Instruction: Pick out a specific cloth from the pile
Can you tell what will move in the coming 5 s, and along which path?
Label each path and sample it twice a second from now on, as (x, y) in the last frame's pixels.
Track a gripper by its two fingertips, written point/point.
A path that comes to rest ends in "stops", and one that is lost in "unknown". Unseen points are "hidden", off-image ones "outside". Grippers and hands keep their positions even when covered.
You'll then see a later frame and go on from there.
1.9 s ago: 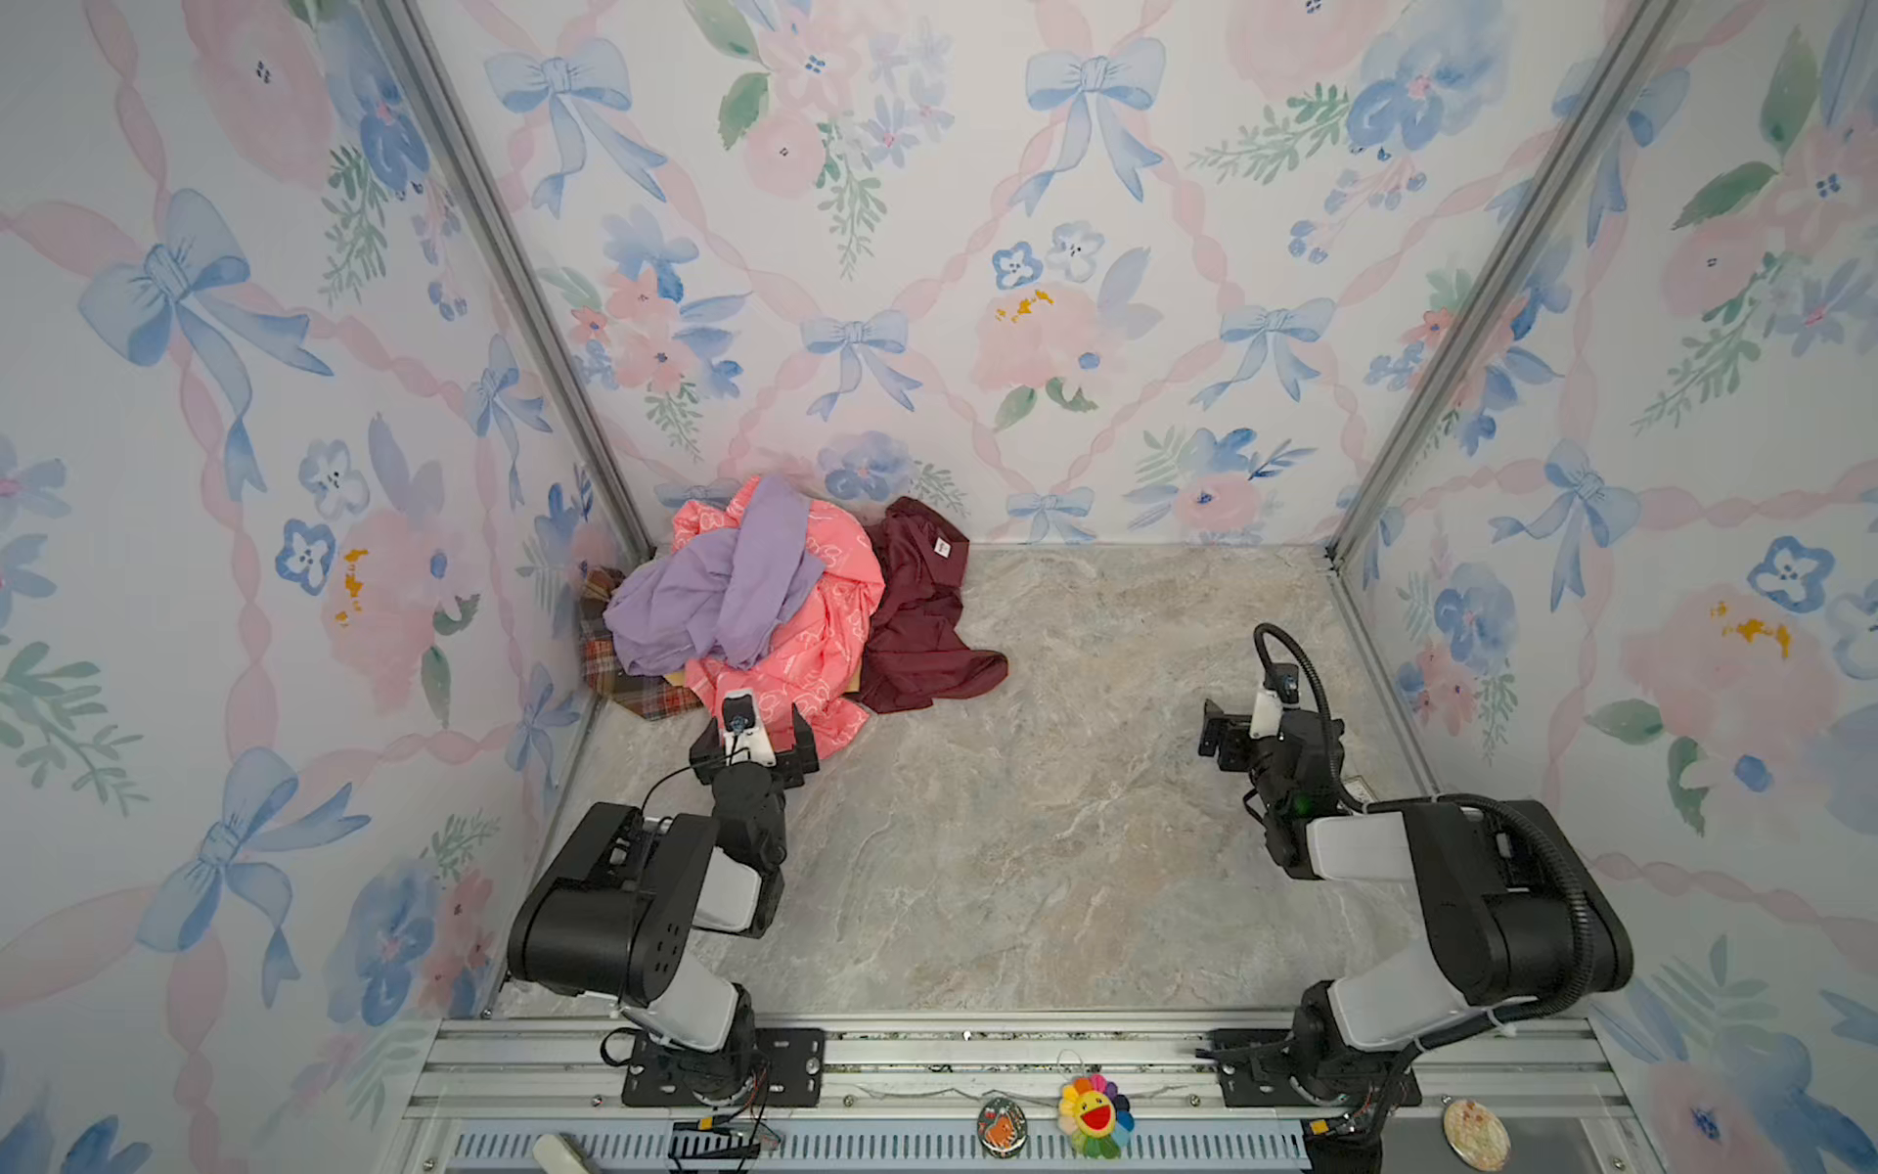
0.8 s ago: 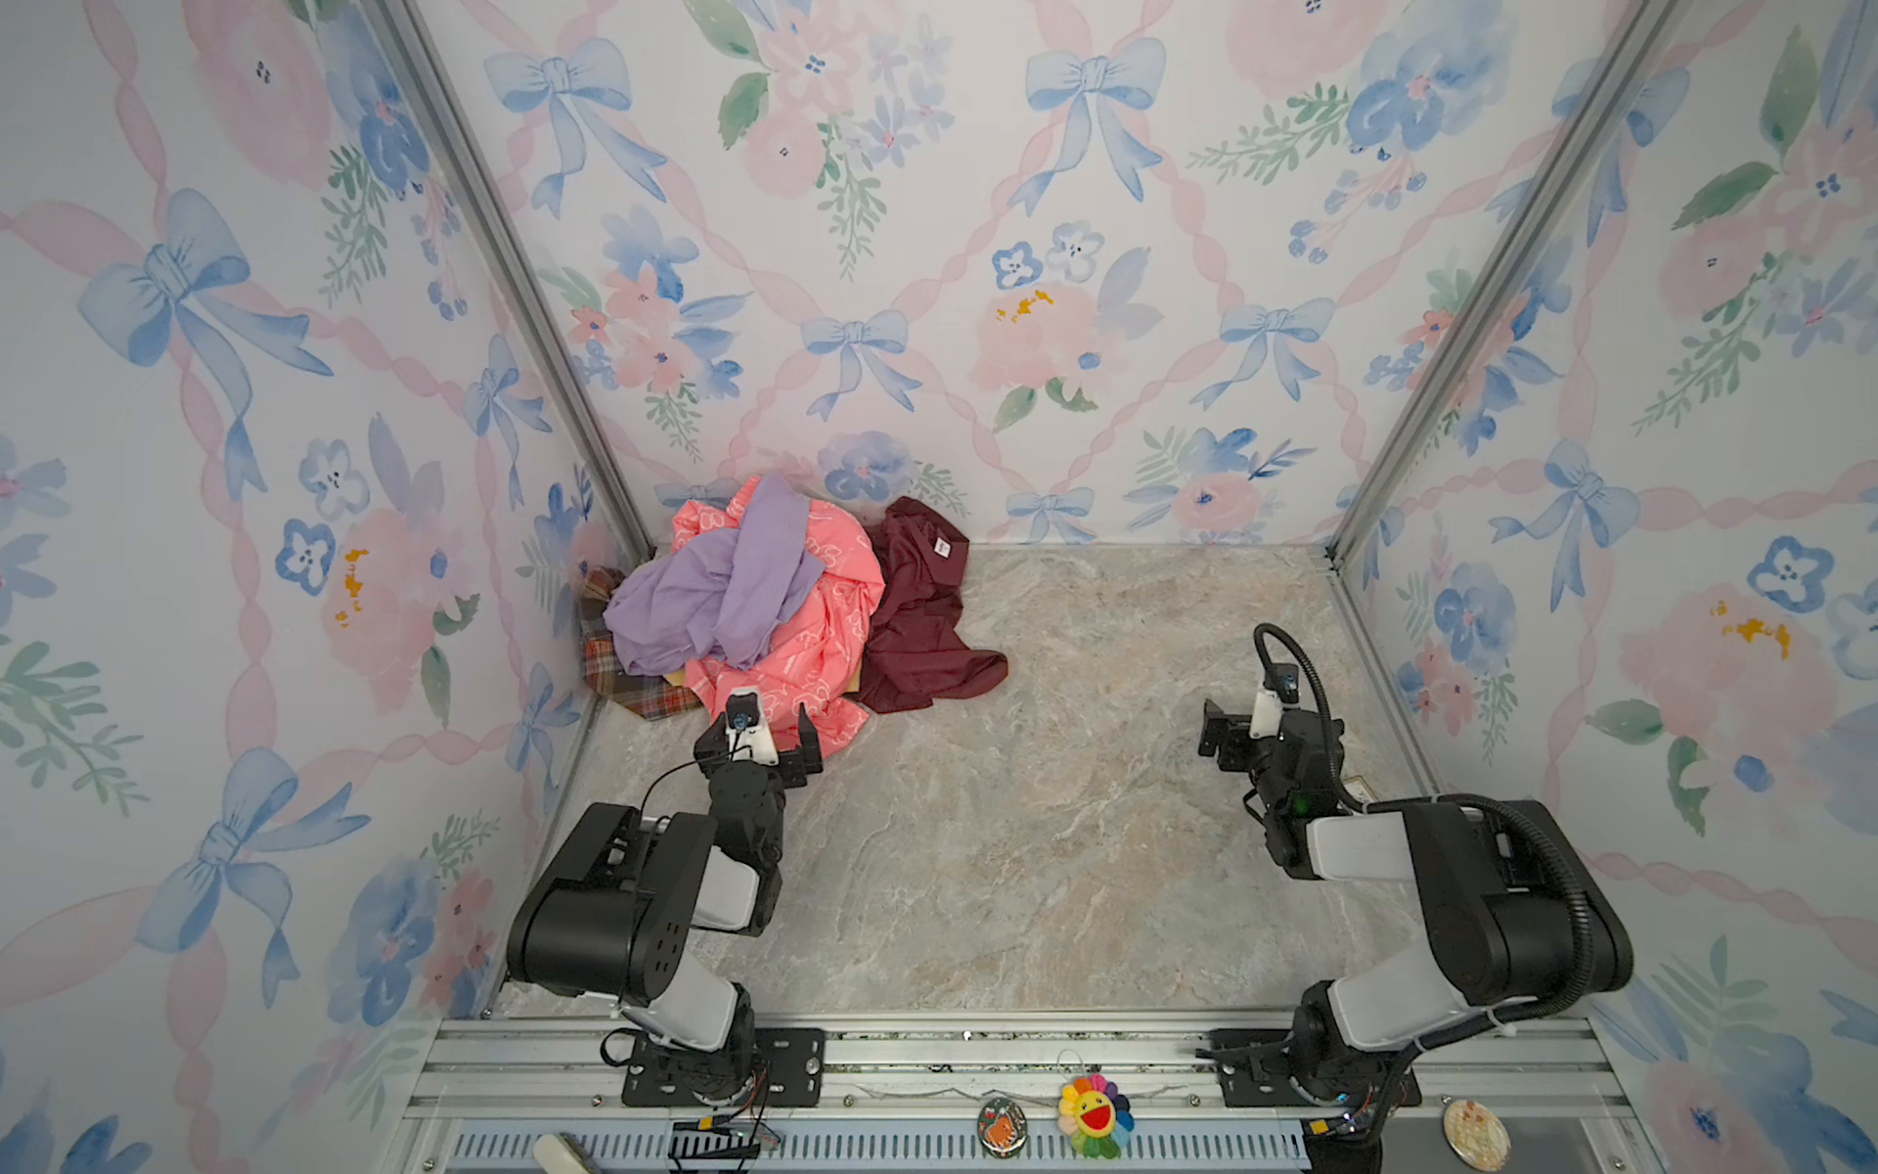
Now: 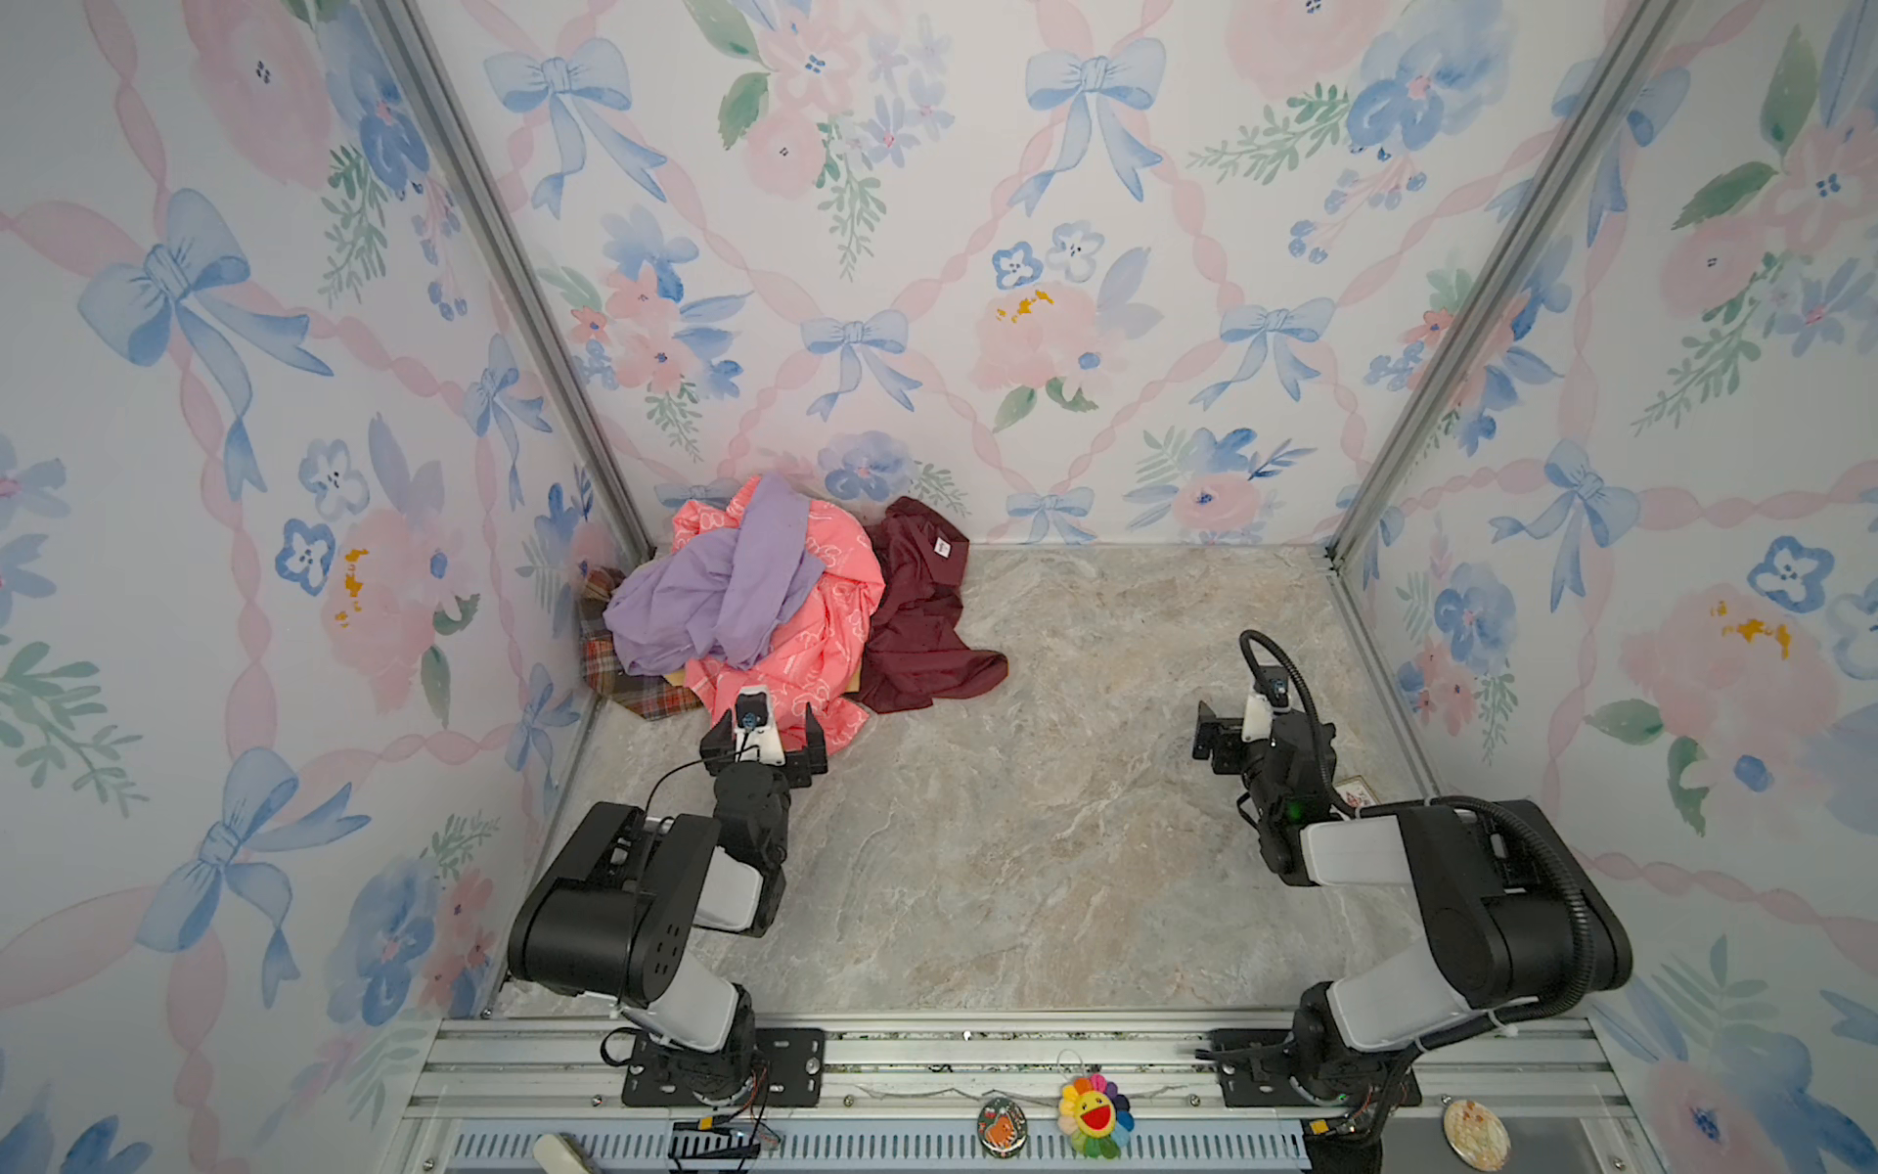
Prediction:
robot's left gripper: (736, 712)/(810, 708) (733, 712)/(808, 707) (713, 668)/(790, 656) (713, 654)/(790, 637) (700, 652)/(773, 627) (660, 663)/(722, 624) (627, 717)/(672, 674) (626, 745)/(659, 705) (639, 746)/(667, 712) (641, 735)/(665, 703) (641, 727)/(660, 702)
robot's right gripper: (1201, 707)/(1271, 707) (1211, 700)/(1287, 702) (1234, 692)/(1316, 704) (1149, 690)/(1227, 678) (1057, 677)/(1133, 653) (956, 684)/(1025, 650) (938, 674)/(1007, 644) (897, 696)/(961, 653) (871, 747)/(922, 689) stops

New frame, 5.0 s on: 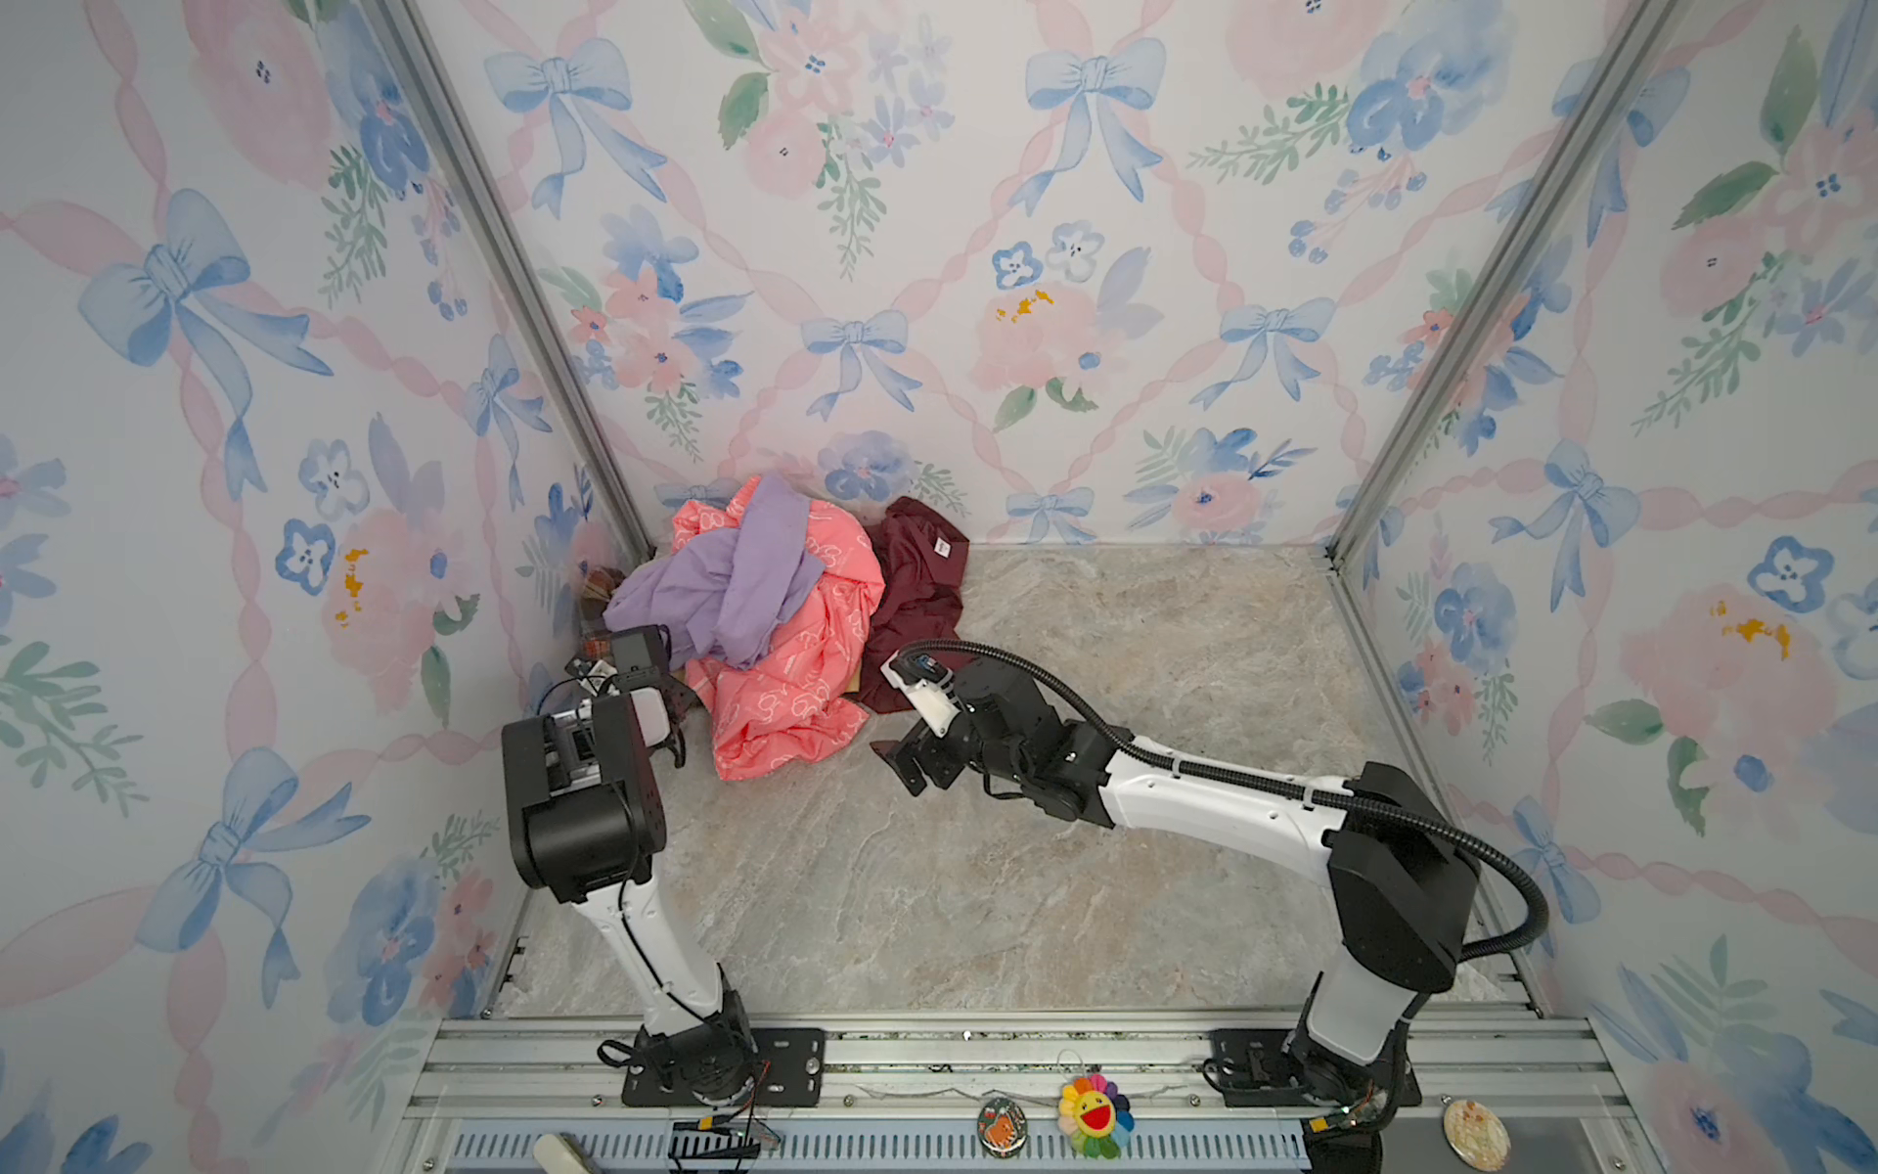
brown plaid cloth: (631, 652) (631, 652) (631, 652) (631, 637) (638, 601) (658, 534) (687, 519) (716, 571) (722, 591) stops
lavender cloth: (719, 587) (719, 587) (719, 587) (728, 585) (740, 579) (749, 602) (749, 626) stops
pink patterned cloth: (789, 640) (789, 640) (789, 640) (789, 640) (789, 640) (808, 656) (822, 677) stops
robot's left gripper: (641, 727)/(660, 702) (638, 708)/(655, 689) (648, 698)/(649, 697) (631, 658)/(632, 657) (622, 580)/(623, 578) (625, 440)/(626, 438) (671, 410)/(673, 409) (733, 514)/(735, 514) (749, 552)/(750, 551) stops
robot's right gripper: (876, 744)/(927, 687) (879, 738)/(931, 683) (883, 735)/(936, 682) (889, 718)/(944, 669) (904, 715)/(960, 669) (912, 698)/(968, 653) (812, 621)/(871, 579) (764, 601)/(824, 570) (750, 601)/(810, 578) (743, 607)/(803, 582) (733, 635)/(791, 608)

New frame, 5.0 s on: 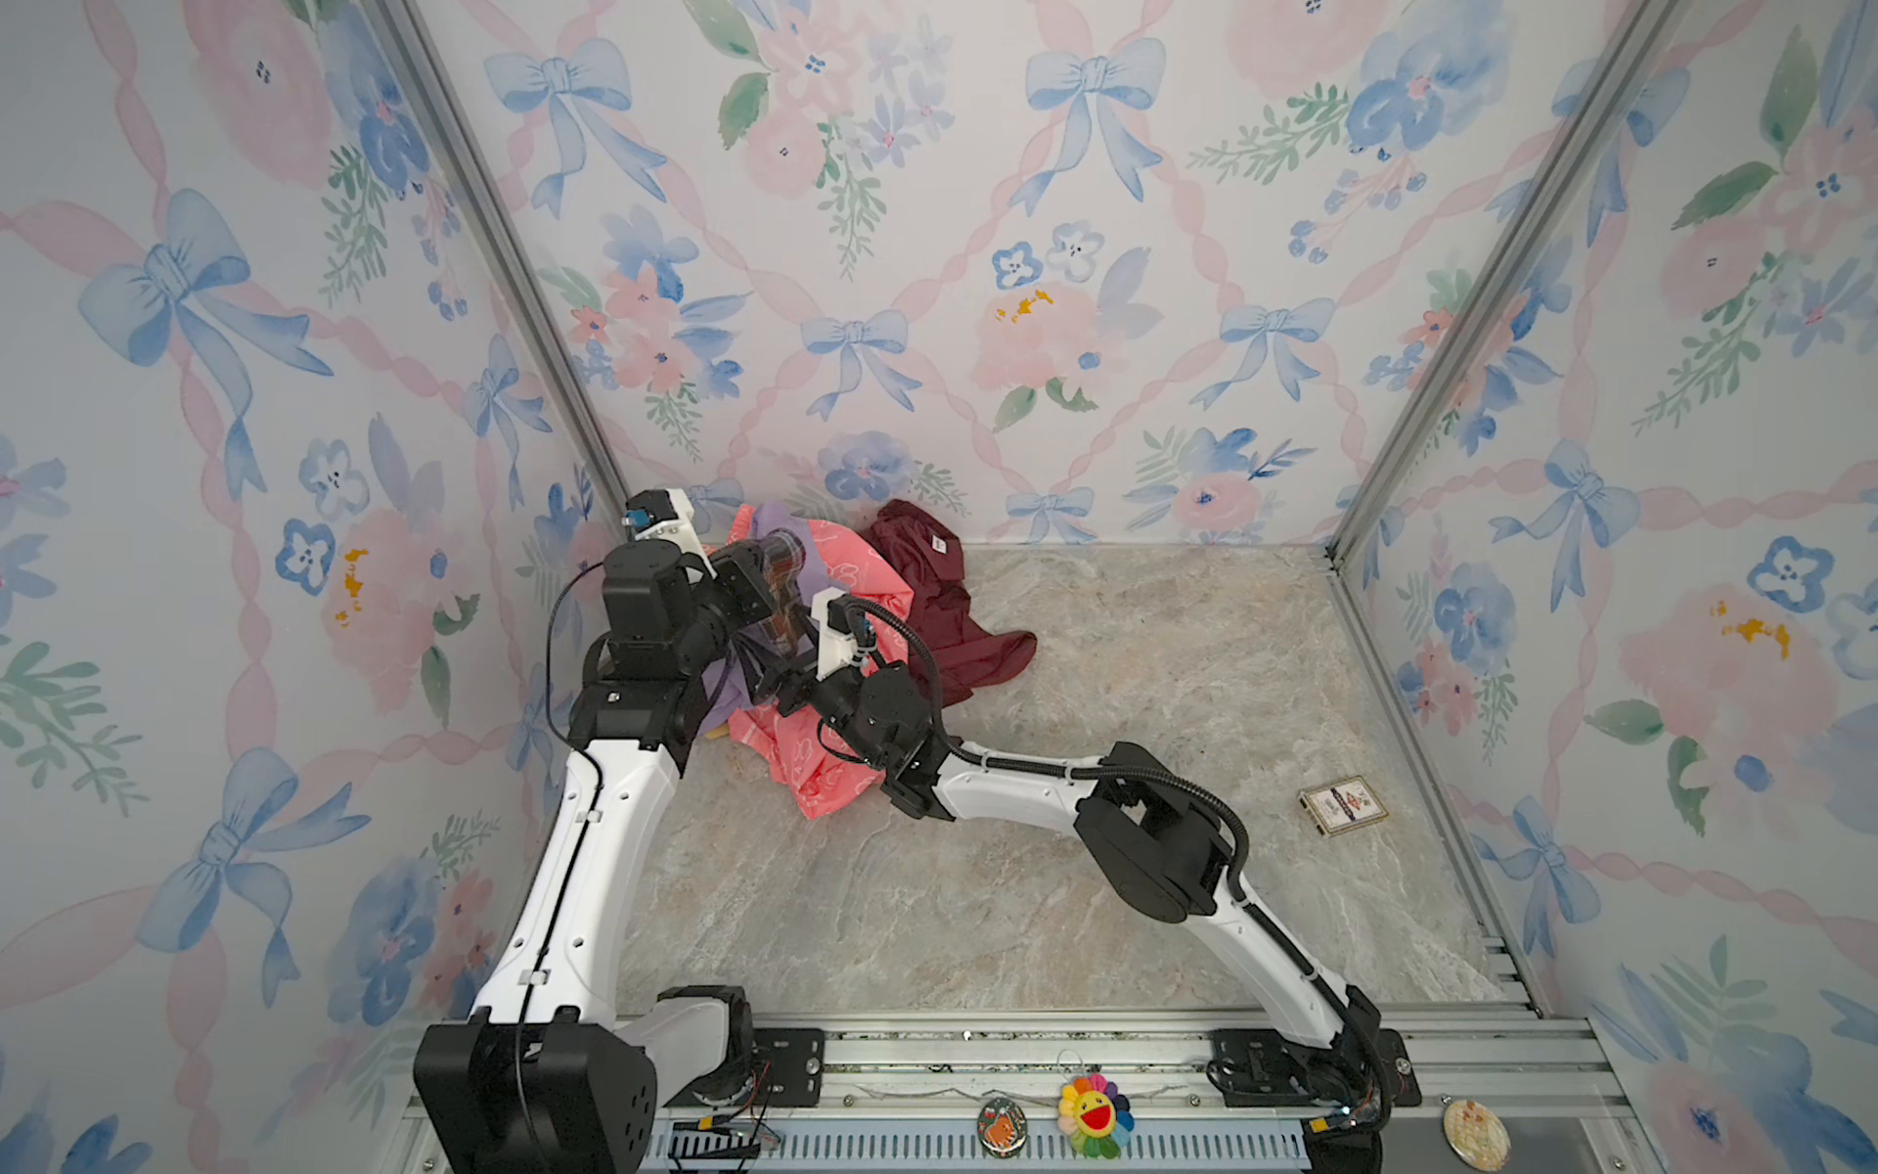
brown plaid cloth: (731, 596) (734, 599) (766, 590) (754, 590) (742, 584) (735, 581) (718, 580) (693, 579) (668, 578) (689, 566) (721, 552)
robot's left gripper: (757, 553)/(759, 552) (760, 571)/(762, 570) (718, 602)/(758, 580) (690, 684)/(726, 648) (700, 694)/(718, 652) (711, 676)/(715, 637) (727, 626)/(727, 625) (669, 564)/(669, 563) (608, 464)/(609, 462) (569, 367)/(570, 365) (642, 286)/(643, 285)
robot's right gripper: (733, 635)/(791, 608) (781, 606)/(783, 606) (842, 546)/(845, 546) (835, 530)/(837, 530) (816, 513)/(819, 512) (805, 512)/(808, 512) (805, 512)/(807, 511) (823, 529)/(825, 528) (802, 587)/(804, 586) (751, 585)/(753, 584) (746, 572)/(748, 571)

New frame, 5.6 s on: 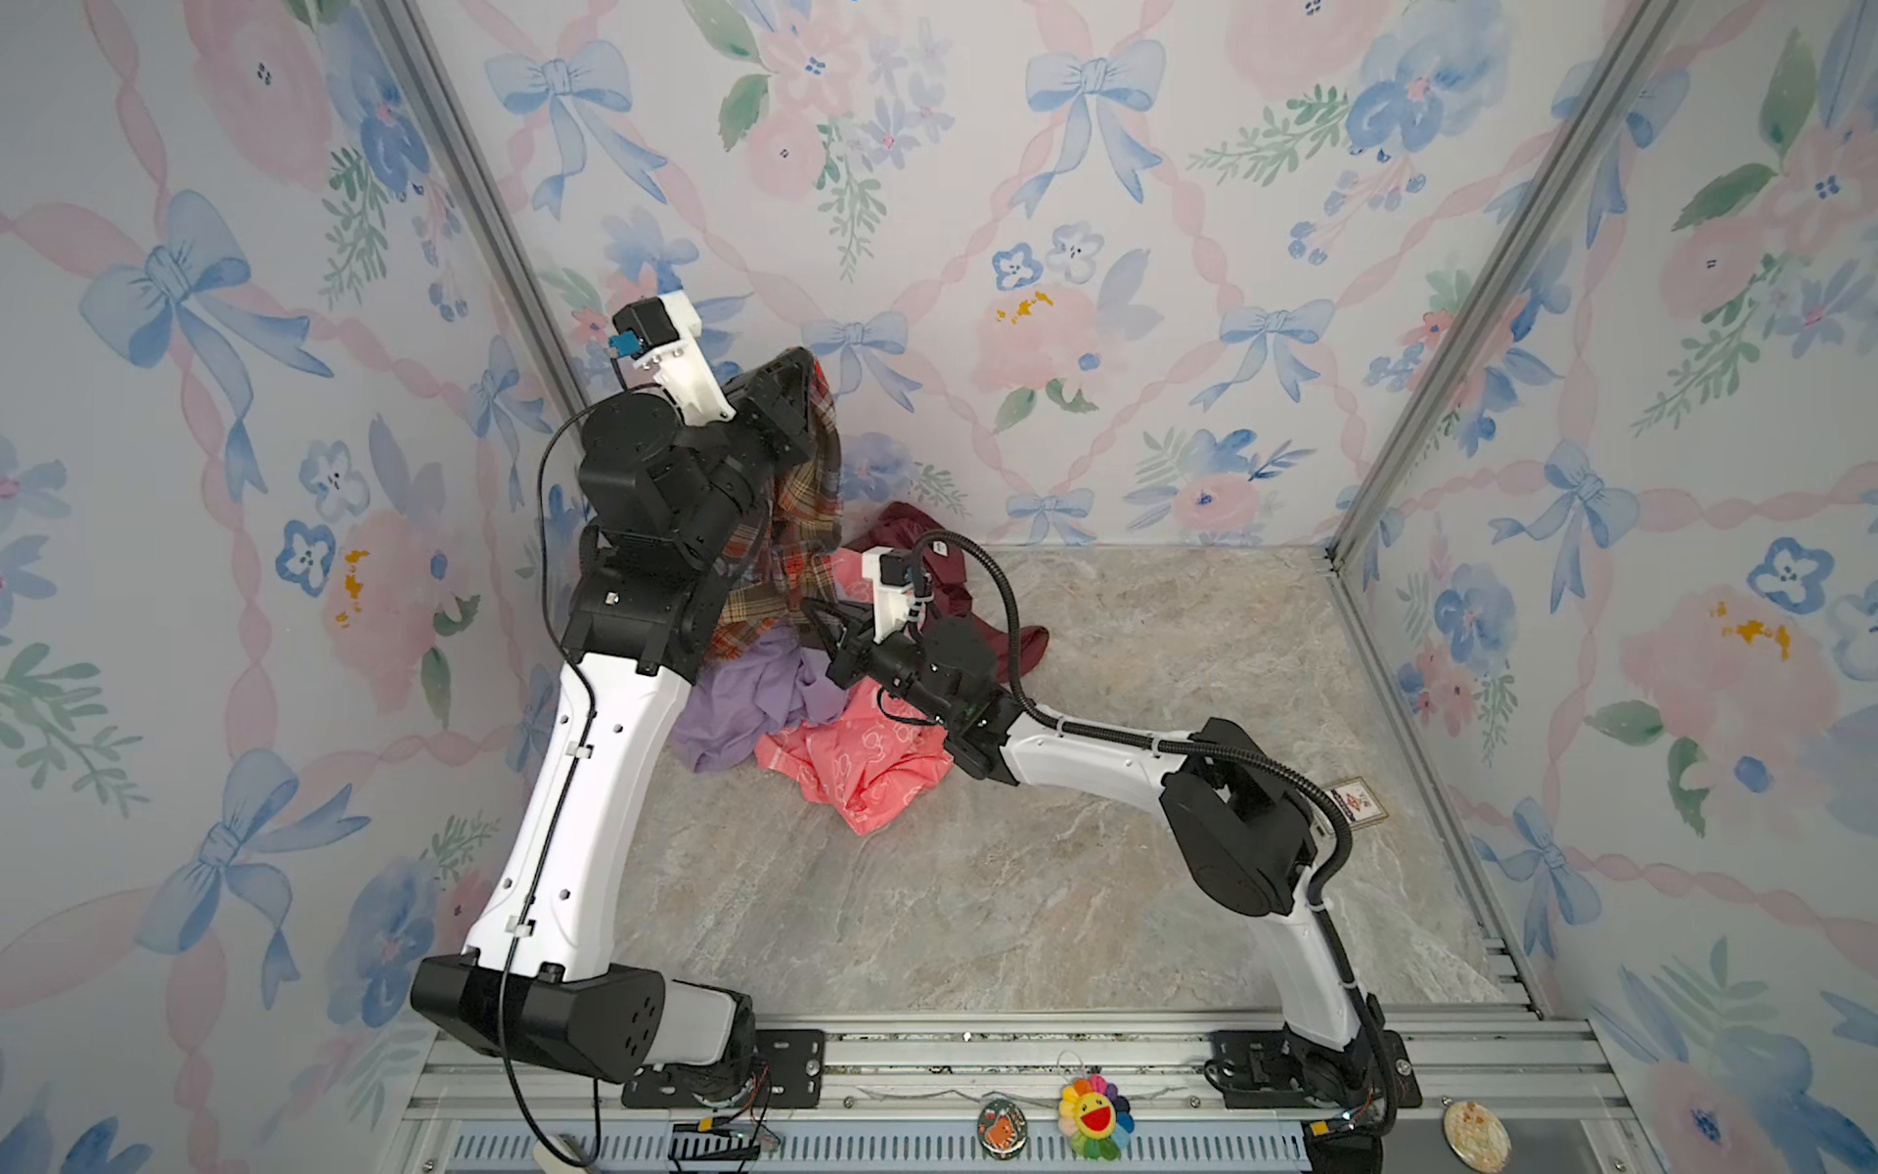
brown plaid cloth: (760, 534) (766, 551) (762, 561) (762, 569) (762, 571) (760, 569) (760, 569) (775, 575) (757, 540) (843, 525) (1021, 505)
robot's left gripper: (803, 356)/(805, 355) (846, 427)/(848, 426) (841, 426)/(843, 425) (799, 468)/(801, 467) (697, 603)/(730, 567) (690, 647)/(704, 595) (706, 640)/(703, 587) (713, 565)/(713, 563) (713, 379)/(714, 378) (877, 317)/(879, 316) (1143, 355)/(1145, 355)
robot's right gripper: (805, 598)/(808, 597) (802, 614)/(848, 585) (760, 588)/(808, 562) (810, 559)/(813, 558) (834, 511)/(837, 510) (847, 501)/(850, 500) (841, 508)/(844, 507) (832, 525)/(834, 524) (859, 528)/(862, 527) (877, 464)/(880, 463) (1053, 429)/(1056, 429)

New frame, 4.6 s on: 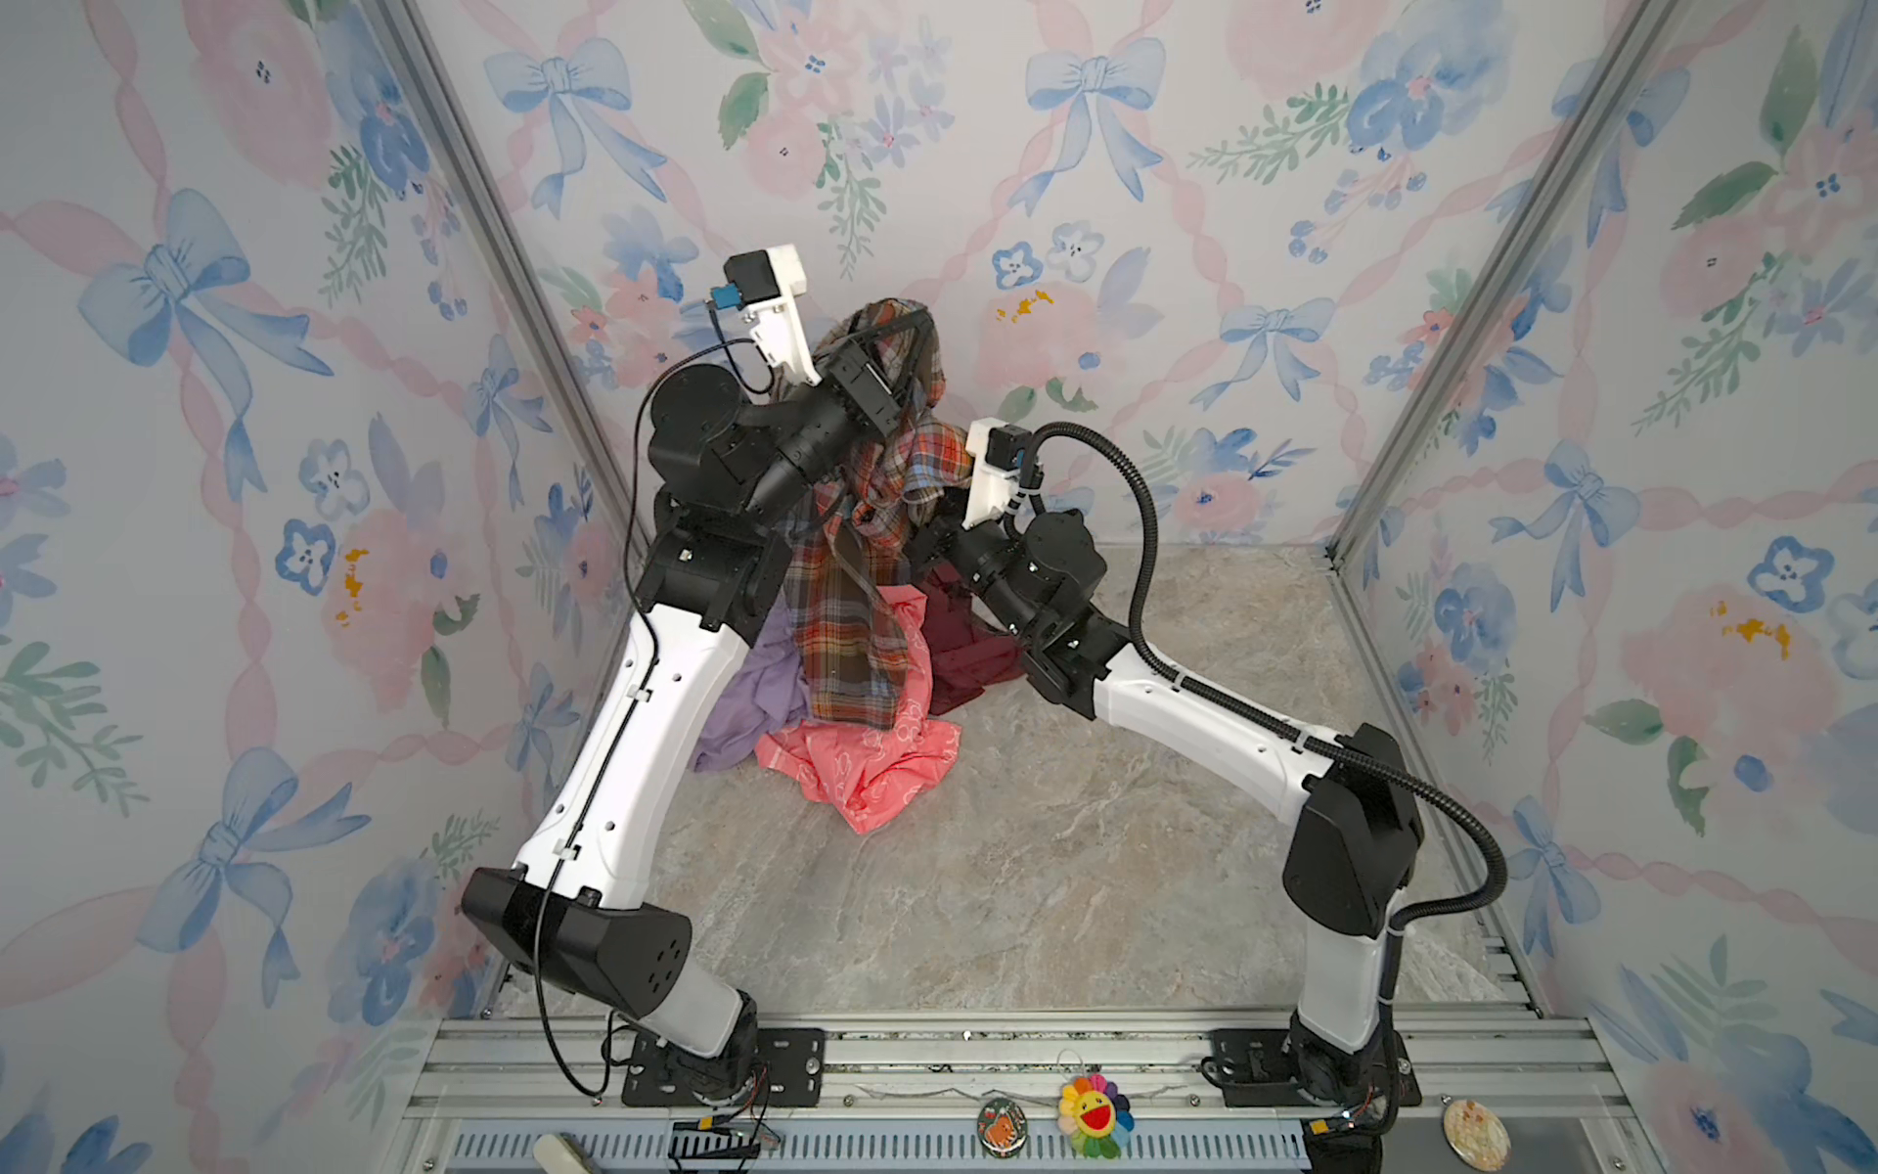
brown plaid cloth: (860, 522) (1065, 518) (1242, 581) (1251, 633) (1229, 657) (1227, 669) (1226, 669) (1220, 670) (1205, 680) stops
robot's left gripper: (926, 321)/(928, 321) (1184, 368)/(1186, 369) (1299, 476)/(1301, 476) (1244, 550)/(1245, 550) (1196, 601)/(1197, 602) (1191, 635)/(1199, 634) (1155, 652)/(1210, 649) (1155, 576)/(1217, 580) (1170, 606)/(1227, 614) (1183, 666)/(1240, 671) (1128, 626)/(1190, 640)
robot's right gripper: (901, 461)/(904, 460) (1103, 427)/(1106, 427) (1305, 477)/(1308, 477) (1286, 516)/(1289, 517) (1244, 575)/(1247, 576) (1217, 637)/(1220, 638) (1212, 647)/(1253, 667) (1254, 586)/(1321, 616) (1268, 649)/(1335, 684) (1307, 637)/(1370, 680) (1331, 646)/(1400, 688)

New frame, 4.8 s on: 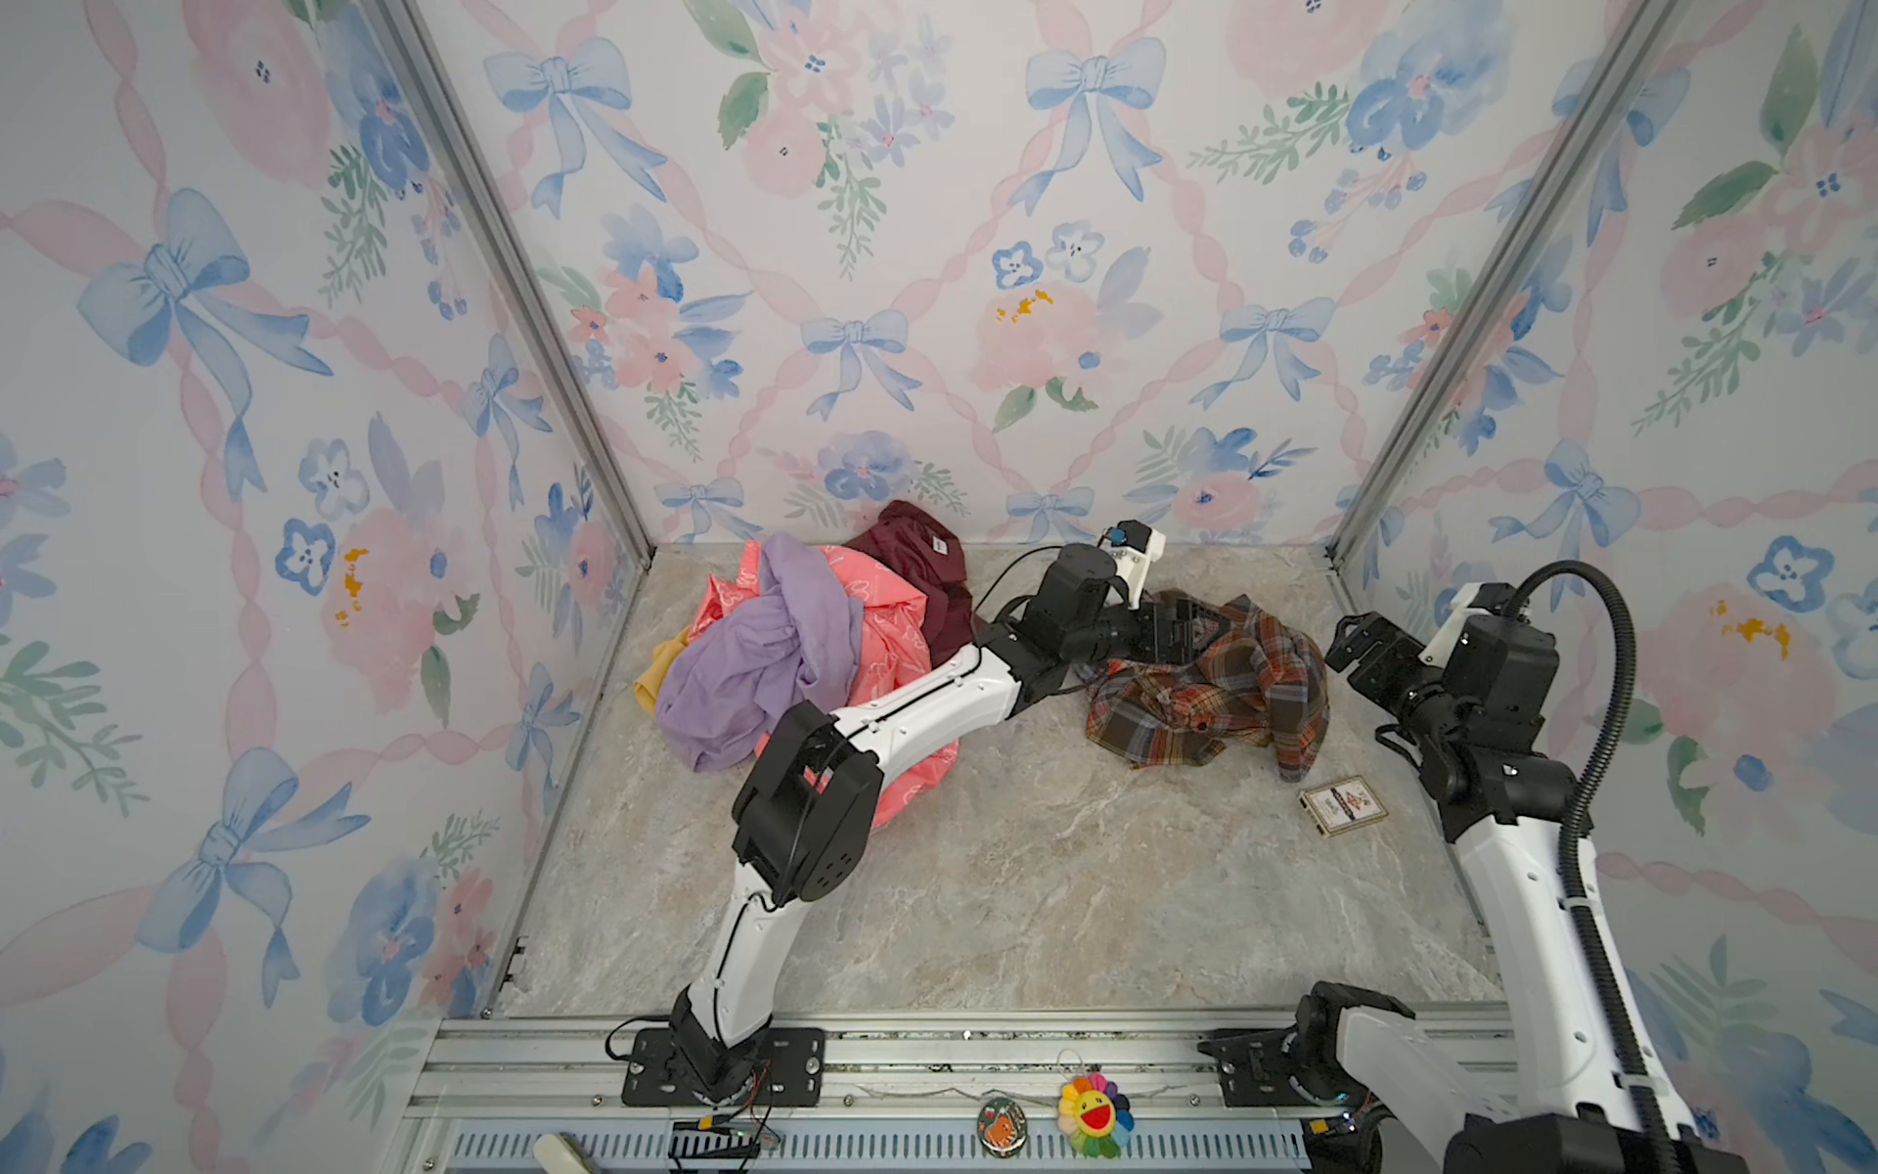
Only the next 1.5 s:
robot's left gripper: (1174, 621)/(1229, 626) (846, 619)/(925, 620) (710, 737)/(783, 721) (718, 722)/(792, 710)
robot's right gripper: (1344, 623)/(1412, 669) (1265, 725)/(1339, 748) (1205, 734)/(1279, 738) (1224, 700)/(1298, 709)

